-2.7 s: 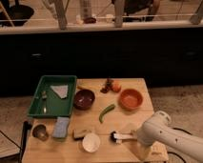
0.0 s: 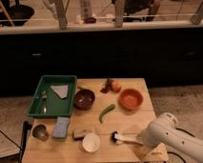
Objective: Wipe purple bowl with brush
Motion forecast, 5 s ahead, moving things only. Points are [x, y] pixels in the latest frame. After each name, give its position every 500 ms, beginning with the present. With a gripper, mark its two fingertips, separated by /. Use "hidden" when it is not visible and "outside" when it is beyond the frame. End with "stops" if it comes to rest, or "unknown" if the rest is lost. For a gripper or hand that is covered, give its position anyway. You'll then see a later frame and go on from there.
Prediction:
white dish brush with black bristles: [132, 140] [134, 143] [134, 143] [134, 143] [134, 143] [134, 143] [134, 142] [134, 142] [134, 141] [134, 139] [134, 135]
robot's right gripper: [145, 156]/[137, 138] [145, 148]/[143, 143] [143, 147]/[142, 144] [146, 152]/[139, 136] [148, 157]/[136, 132] [145, 158]/[133, 133] [142, 157]/[133, 135] [140, 147]/[137, 140] [140, 142]/[140, 140] [141, 140]/[140, 139] [141, 137]/[141, 136]

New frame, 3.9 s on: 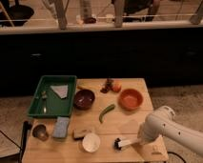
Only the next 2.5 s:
white dish brush with black bristles: [134, 141] [134, 139] [134, 136] [134, 132] [132, 126] [130, 121]
robot's right gripper: [140, 142]/[140, 141] [141, 140]/[140, 139] [141, 138]/[140, 137] [141, 133]/[141, 132] [140, 128]/[139, 127] [135, 121]/[134, 120]

